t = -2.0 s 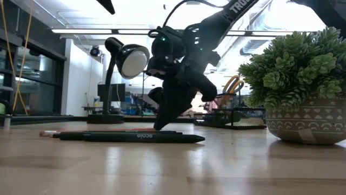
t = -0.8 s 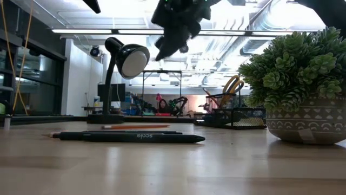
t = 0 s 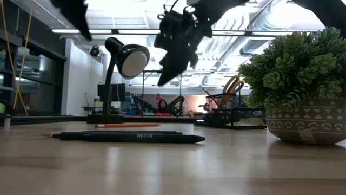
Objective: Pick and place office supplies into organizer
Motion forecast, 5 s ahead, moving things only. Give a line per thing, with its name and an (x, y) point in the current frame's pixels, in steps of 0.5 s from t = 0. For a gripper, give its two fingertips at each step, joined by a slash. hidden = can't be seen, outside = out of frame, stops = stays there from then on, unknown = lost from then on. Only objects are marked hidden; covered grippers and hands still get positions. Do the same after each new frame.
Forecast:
orange pencil: (128, 126) (130, 126) (130, 126) (130, 126) (130, 126) (130, 126) (130, 126) (130, 126) (130, 126) (132, 125) (136, 125)
robot's left gripper: (90, 42)/(91, 42) (72, 74)/(75, 73) (77, 85)/(79, 85) (85, 98)/(87, 98) (87, 110)/(90, 111) (97, 114)/(99, 115) (96, 120)/(98, 122) (97, 126)/(99, 127) (101, 127)/(102, 128) (95, 132)/(95, 132) (101, 128)/(101, 128)
robot's right gripper: (159, 85)/(157, 85) (161, 57)/(159, 59) (156, 46)/(154, 49) (154, 45)/(153, 48) (153, 44)/(152, 48) (152, 41)/(151, 45) (149, 39)/(148, 43) (149, 39)/(148, 43) (149, 39)/(148, 43) (149, 39)/(148, 43) (152, 42)/(152, 45)

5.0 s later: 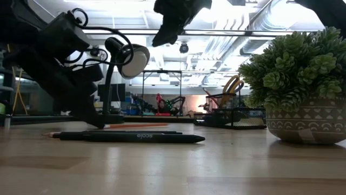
orange pencil: (136, 125) (142, 115) (149, 82) (156, 49) (156, 17) (147, 1) hidden hidden hidden hidden hidden
robot's left gripper: (101, 128)/(101, 128) (108, 115)/(108, 115) (115, 91)/(115, 91) (127, 61)/(127, 61) (132, 30)/(132, 30) (128, 14)/(128, 14) (122, 4)/(122, 4) outside outside stops
robot's right gripper: (152, 42)/(152, 45) (168, 37)/(168, 40) (182, 44)/(183, 47) (187, 34)/(187, 40) (187, 24)/(186, 31) outside/(170, 7) outside outside outside outside outside

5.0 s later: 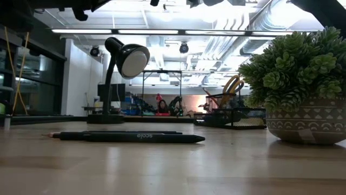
orange pencil: hidden (158, 16) (191, 59) (206, 69) (214, 86) (218, 95) (217, 97) (215, 99) stops
robot's left gripper: outside outside (122, 2)/(123, 0) (122, 3)/(123, 1) (122, 4)/(123, 2) (122, 4)/(123, 3) (123, 5)/(124, 3) (126, 12)/(127, 10) (128, 29)/(128, 27) (98, 58)/(96, 55) (61, 53)/(56, 49)
robot's right gripper: outside (154, 2)/(154, 3) (179, 48)/(179, 48) (195, 53)/(196, 53) (204, 69)/(205, 69) (208, 80)/(208, 80) (207, 83)/(209, 83) (194, 53)/(196, 56) (186, 30)/(185, 35) (183, 23)/(182, 29) (182, 33)/(180, 40)

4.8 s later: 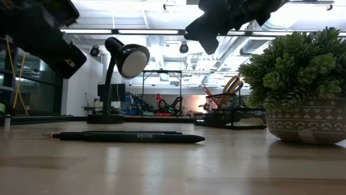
natural wood pencil: (110, 134) (110, 134) (110, 134) (110, 134) (110, 134) (110, 134) (111, 134) (111, 133) (112, 132) (121, 129) (135, 124)
robot's left gripper: (73, 55)/(69, 51) (43, 64)/(37, 60) (48, 74)/(42, 72) (54, 74)/(49, 72) (54, 74)/(49, 72) (54, 75)/(48, 73) (52, 78)/(47, 76) (52, 79)/(47, 77) (51, 81)/(46, 80) stops
robot's right gripper: (185, 29)/(183, 35) (168, 65)/(167, 70) (175, 104)/(170, 105) (170, 121)/(165, 121) (167, 123)/(163, 123) (168, 123)/(165, 123) (174, 128)/(170, 129) (174, 134)/(171, 134) (175, 141)/(173, 141) (183, 143)/(182, 143) (199, 125)/(198, 125)

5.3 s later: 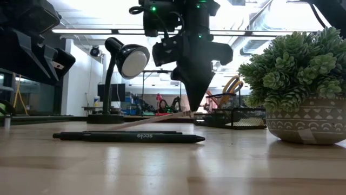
natural wood pencil: (144, 121) (136, 128) (134, 131) (134, 131) (134, 131) (134, 131) (133, 131) (138, 131) stops
robot's left gripper: (54, 82)/(49, 81) (62, 80)/(57, 79) (65, 79)/(61, 78) (65, 80)/(61, 79) (65, 81)/(60, 80) (64, 82)/(60, 81) (64, 82)/(60, 81) (61, 85)/(57, 84) stops
robot's right gripper: (194, 111)/(194, 111) (188, 103)/(188, 103) (184, 103)/(184, 103) (184, 121)/(179, 121) (183, 125)/(179, 125) (184, 133)/(180, 132) (184, 140)/(184, 139) (191, 126)/(191, 126) (185, 97)/(185, 97) (190, 101)/(189, 102) (188, 114)/(186, 114)

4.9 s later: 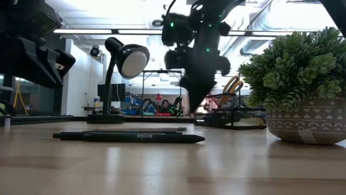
natural wood pencil: (139, 129) (139, 129) (139, 129) (139, 129) (139, 129) (139, 130) (137, 130) (133, 129) (129, 129) stops
robot's left gripper: (59, 87)/(55, 86) (63, 86)/(60, 85) (71, 85)/(69, 83) (71, 86)/(69, 84) (71, 86)/(69, 84) (71, 86)/(68, 85) (69, 88)/(67, 87) (69, 88)/(67, 87) (69, 88)/(67, 87) (69, 90)/(66, 88) (68, 91)/(66, 90)
robot's right gripper: (194, 114)/(192, 115) (197, 126)/(194, 126) (187, 124)/(184, 123) (185, 124)/(181, 123) (188, 130)/(184, 129) (188, 130)/(185, 129) (186, 131)/(182, 130) (188, 138)/(188, 138) (173, 124)/(173, 124) (170, 117)/(170, 117) (172, 125)/(169, 123)

